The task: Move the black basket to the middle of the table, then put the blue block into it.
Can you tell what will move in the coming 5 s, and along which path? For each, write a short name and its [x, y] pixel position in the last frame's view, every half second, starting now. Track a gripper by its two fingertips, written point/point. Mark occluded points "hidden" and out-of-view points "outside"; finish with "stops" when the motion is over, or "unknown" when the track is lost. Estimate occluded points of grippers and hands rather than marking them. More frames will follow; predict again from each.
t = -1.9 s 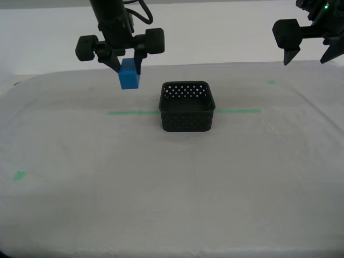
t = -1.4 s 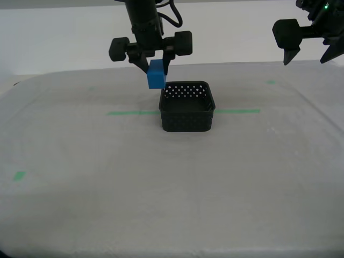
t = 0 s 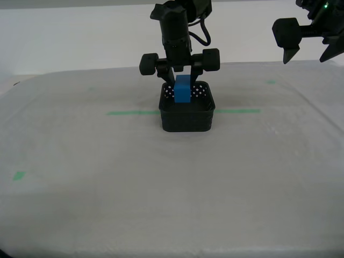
blue block: [182, 89] [184, 101] [185, 105] stops
left gripper: [174, 88]/[191, 88] [170, 89]/[197, 88] [168, 90]/[200, 88] [169, 88]/[200, 86] [161, 79]/[192, 77] [143, 67]/[174, 66] [101, 66]/[134, 63] [73, 65]/[107, 61] [65, 64]/[97, 61] [55, 62]/[88, 61] [51, 61]/[84, 61]

